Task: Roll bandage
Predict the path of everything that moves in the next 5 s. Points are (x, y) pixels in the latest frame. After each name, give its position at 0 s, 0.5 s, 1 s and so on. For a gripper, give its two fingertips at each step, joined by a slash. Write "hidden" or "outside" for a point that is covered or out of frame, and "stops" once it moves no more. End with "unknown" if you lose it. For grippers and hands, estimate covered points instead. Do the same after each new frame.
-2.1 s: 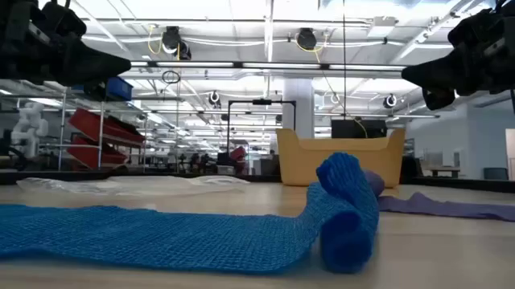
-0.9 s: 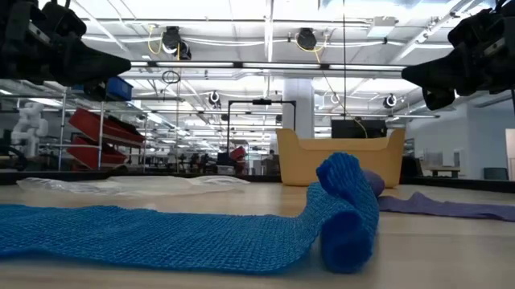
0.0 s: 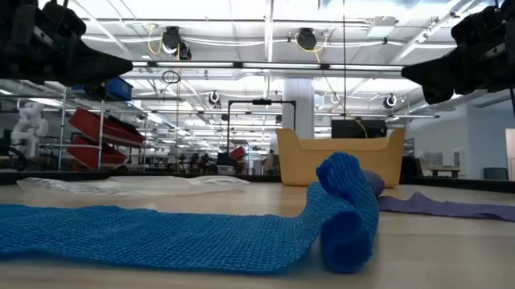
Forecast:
robot's left gripper: (132, 70)/(132, 70) (131, 27)/(131, 27) (135, 31)/(135, 31) (143, 64)/(143, 64) (154, 79)/(153, 78) (168, 94)/(166, 89) (218, 101)/(215, 95) (274, 138)/(273, 135) (300, 151)/(302, 156) (311, 158)/(322, 175) (308, 166)/(321, 185)
robot's right gripper: (402, 68)/(402, 68) (404, 26)/(403, 27) (361, 27)/(361, 27) (367, 124)/(367, 125) (375, 150)/(367, 159) (378, 179)/(372, 188) (360, 157)/(354, 169) (358, 161)/(354, 173) (353, 162)/(351, 173) stops

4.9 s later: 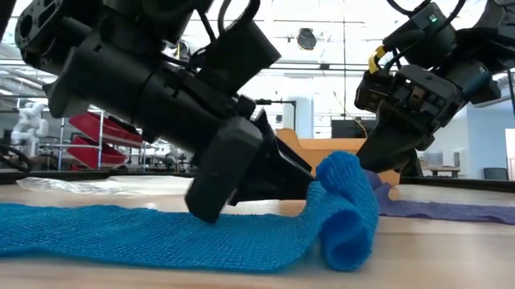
purple bandage: (423, 203) (419, 201) (414, 197) (409, 194) (364, 132) (341, 107) (343, 105) (346, 104) (356, 105) (378, 110) (351, 109)
robot's left gripper: (307, 167)/(320, 189) (313, 172)/(325, 187) (334, 177)/(340, 182) (332, 180)/(333, 181) (287, 48)/(288, 48) outside outside outside outside outside outside
robot's right gripper: (351, 165)/(350, 175) (348, 162)/(347, 172) (345, 159)/(344, 169) (339, 137)/(336, 148) outside/(350, 6) (368, 1)/(357, 22) (350, 2)/(341, 22) (328, 35)/(326, 39) (344, 62)/(344, 62) (346, 34)/(345, 36) (346, 58)/(338, 72)

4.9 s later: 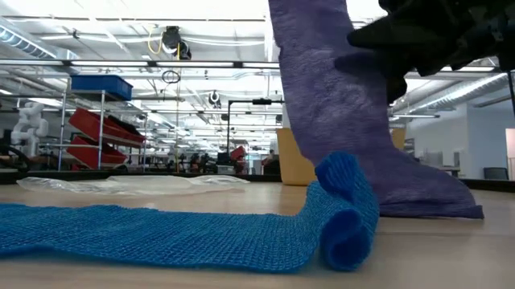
purple bandage: (352, 110) (351, 106) (324, 58) (315, 19) (325, 21) (334, 13) (338, 27) (347, 29) (357, 62) (360, 105) (343, 87)
robot's left gripper: outside outside (266, 28)/(266, 28) (267, 26)/(267, 26) (276, 28)/(276, 28) (276, 5)/(275, 5) outside outside outside outside outside
robot's right gripper: (349, 43)/(336, 64) (342, 43)/(342, 43) outside outside outside (299, 6)/(299, 22) (309, 30)/(309, 50) (325, 63)/(326, 79) outside/(329, 13) (356, 36)/(353, 55) (347, 22)/(343, 36)

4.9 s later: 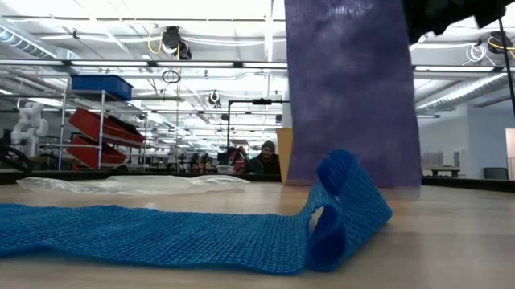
purple bandage: (352, 92) (308, 68) (301, 71) (301, 72) (310, 72) (305, 39) (309, 16) (316, 12) (317, 11) (319, 16) (336, 26)
robot's left gripper: outside outside outside outside outside outside (271, 22)/(271, 22) (267, 5)/(267, 5) (267, 23)/(266, 23) (267, 9)/(266, 9) outside
robot's right gripper: (343, 29)/(340, 43) outside/(342, 12) (325, 32)/(323, 40) (303, 44)/(303, 47) (316, 22)/(316, 22) outside outside outside outside outside/(305, 10) outside/(334, 9)

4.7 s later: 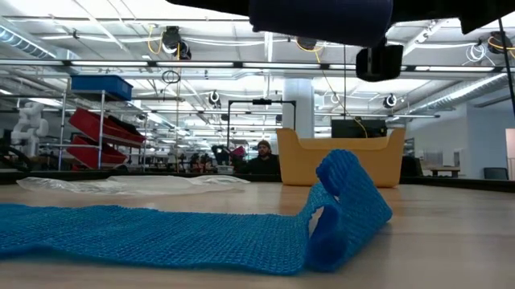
purple bandage: (320, 18) (347, 32) (374, 47) (366, 56) (344, 47) (344, 37) (328, 35) (313, 34) (266, 61) (287, 77) (277, 78)
robot's left gripper: (266, 8)/(265, 8) outside outside outside outside (297, 22)/(297, 21) outside outside outside outside outside
robot's right gripper: outside/(307, 13) outside/(316, 17) outside outside/(342, 4) outside outside/(385, 0) outside outside outside outside outside

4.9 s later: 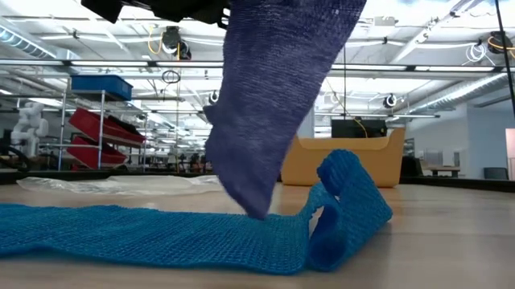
purple bandage: (275, 80) (284, 67) (294, 53) (301, 41) (304, 37) (309, 35) (323, 38) (334, 44) (346, 33) (340, 22) (333, 18)
robot's right gripper: outside outside outside (373, 5)/(370, 12) outside/(334, 6) (300, 3)/(300, 4) (315, 9)/(315, 9) (320, 43)/(320, 43) (331, 22)/(329, 25) outside/(339, 10) (351, 22)/(343, 33)

